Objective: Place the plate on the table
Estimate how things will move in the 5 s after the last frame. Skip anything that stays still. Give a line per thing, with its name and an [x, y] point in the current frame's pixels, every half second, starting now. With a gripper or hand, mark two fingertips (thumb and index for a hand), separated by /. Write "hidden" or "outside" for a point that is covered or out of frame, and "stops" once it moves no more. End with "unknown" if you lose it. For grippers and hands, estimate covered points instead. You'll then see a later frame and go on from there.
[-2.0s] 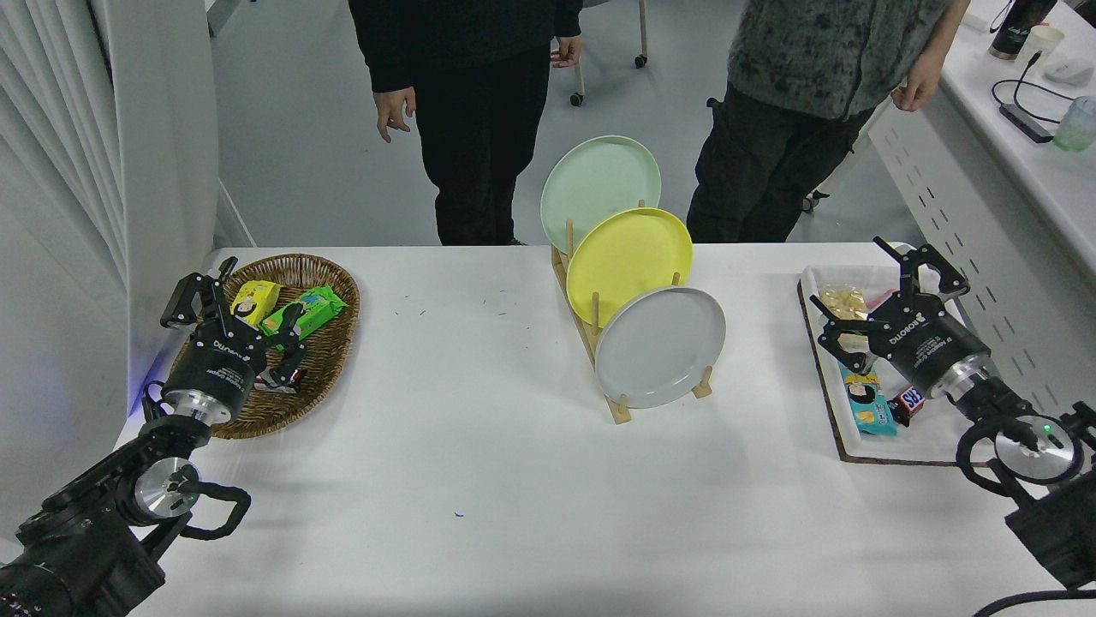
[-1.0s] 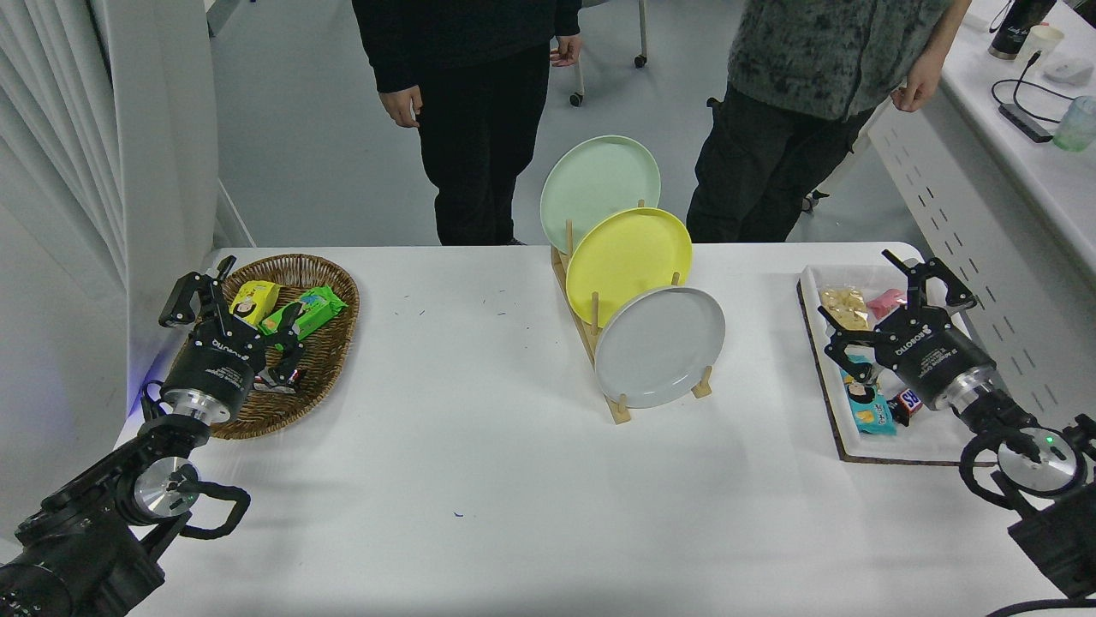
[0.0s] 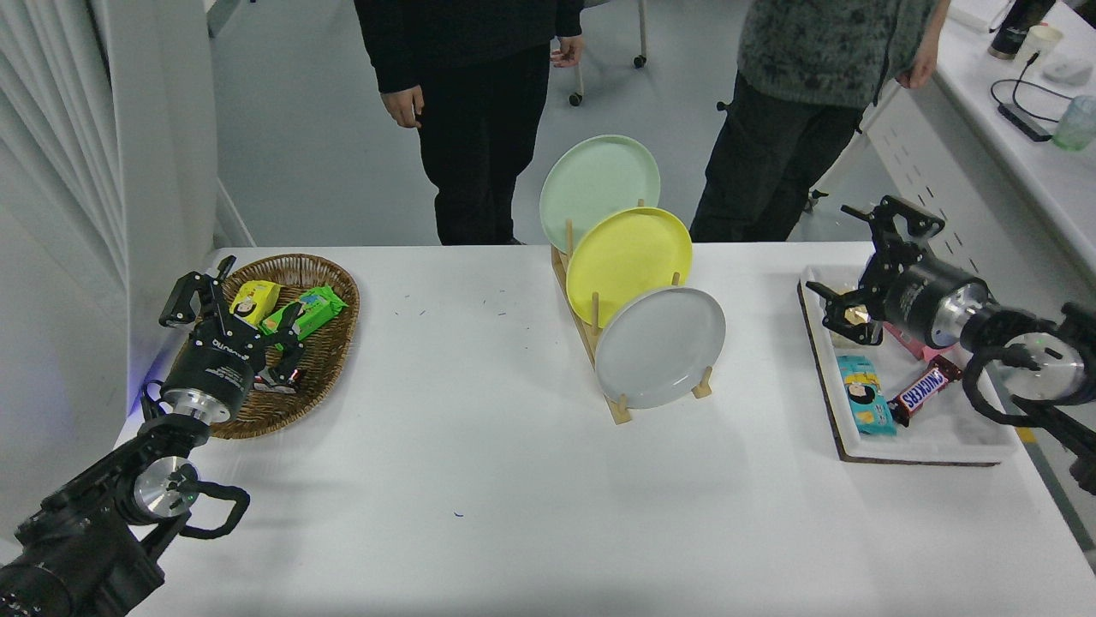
right gripper: [807, 283]/[843, 207] [744, 306]/[771, 231] [699, 320]/[717, 249] [691, 320]/[706, 253] [670, 320]/[681, 255] [662, 314]/[672, 255] [658, 308]/[666, 264] [655, 300]/[660, 268] [654, 298]/[658, 276] stops
left hand of person in black: [421, 113]/[418, 127] [424, 113]/[421, 127] [427, 113]/[425, 127] [428, 115]/[426, 130] [431, 115]/[429, 130] [413, 169]/[413, 183] [364, 219]/[364, 235] [369, 228]/[368, 244] stops
right hand of person in black: [553, 57]/[557, 67] [553, 56]/[555, 66] [553, 55]/[553, 65] [553, 53]/[553, 64] [555, 52]/[553, 62] [540, 78]/[538, 88] [517, 116]/[518, 126] [523, 132]/[523, 142] stops

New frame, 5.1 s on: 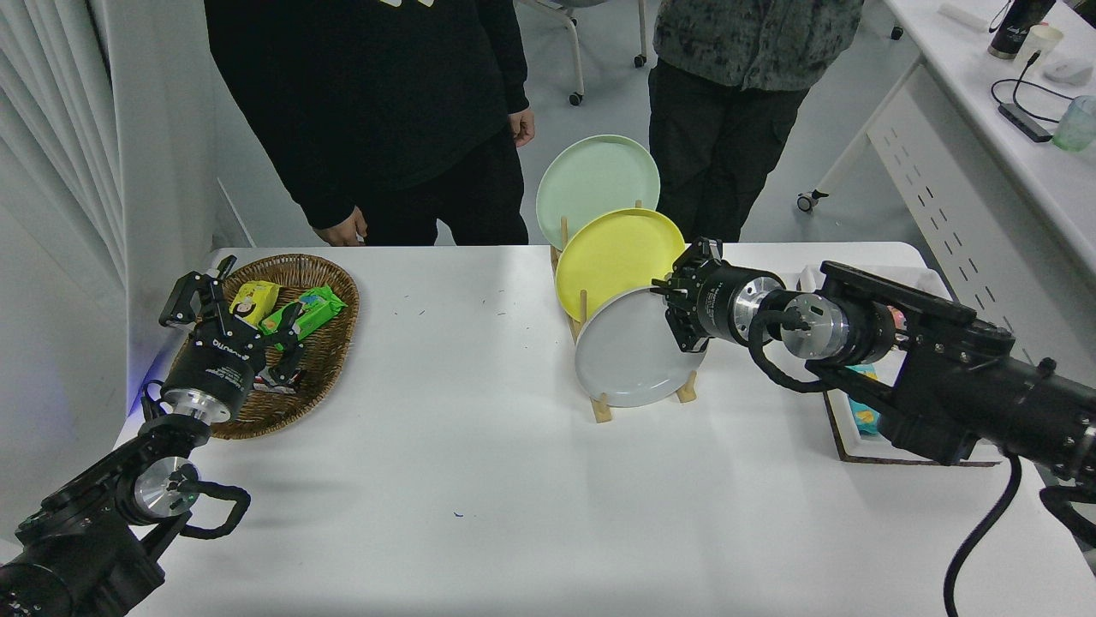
grey plate: [641, 346] [635, 348] [650, 331] [654, 289] [663, 284] [673, 322] [663, 371] [638, 420] [625, 472] [601, 507] [598, 535]
right gripper: [651, 290]/[652, 281] [646, 288]/[647, 279] [659, 269]/[661, 261] [666, 226]/[667, 218] [684, 220]/[686, 214] [710, 266]/[711, 260] [713, 330]/[713, 322] [697, 396]/[697, 388] [689, 458]/[689, 450] [664, 500]/[664, 490] [663, 536]/[663, 527]
left hand of person in black: [363, 233]/[361, 247] [361, 235]/[358, 247] [353, 236]/[346, 247] [353, 237]/[346, 247] [356, 237]/[350, 248] [360, 237]/[354, 248] [364, 236]/[359, 247] [370, 236]/[365, 247] [383, 233]/[378, 247] [408, 233]/[403, 247] [392, 233]/[387, 247]

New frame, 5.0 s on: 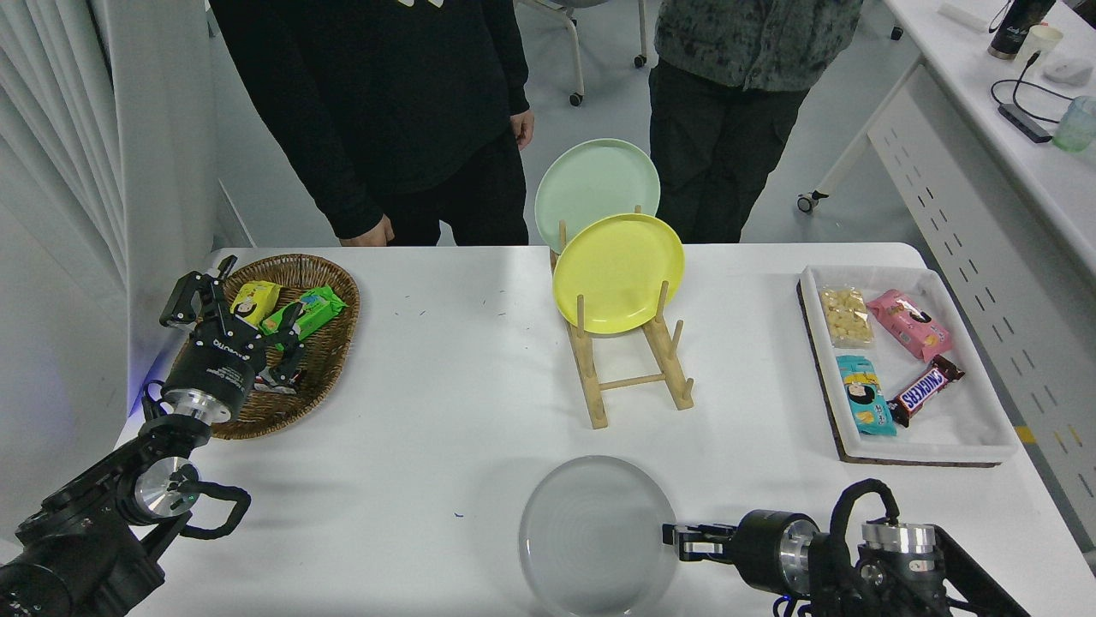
grey plate: [598, 536] [600, 515] [601, 496] [605, 510] [616, 529] [620, 540] stops
right gripper: [663, 538]/[663, 530] [664, 515]/[664, 507] [665, 495]/[665, 486] [668, 509]/[668, 500] [678, 526]/[678, 518] [683, 531]/[683, 523] [678, 535]/[670, 519] [742, 486]/[730, 468] [814, 429]/[806, 405] [839, 374]/[853, 332] [799, 301]/[850, 229]
left hand of person in black: [391, 233]/[385, 247] [383, 234]/[378, 247] [381, 235]/[376, 247] [381, 235]/[376, 247] [380, 235]/[375, 247] [380, 235]/[375, 247] [380, 235]/[375, 247] [381, 233]/[376, 247] [390, 232]/[384, 246] [426, 224]/[422, 243] [481, 226]/[479, 244]
right hand of person in black: [517, 137]/[517, 147] [514, 141]/[515, 151] [512, 142]/[514, 153] [511, 142]/[513, 152] [510, 141]/[512, 151] [510, 141]/[512, 151] [510, 139]/[512, 151] [511, 138]/[513, 150] [522, 135]/[523, 147] [564, 132]/[567, 144] [591, 131]/[599, 143]

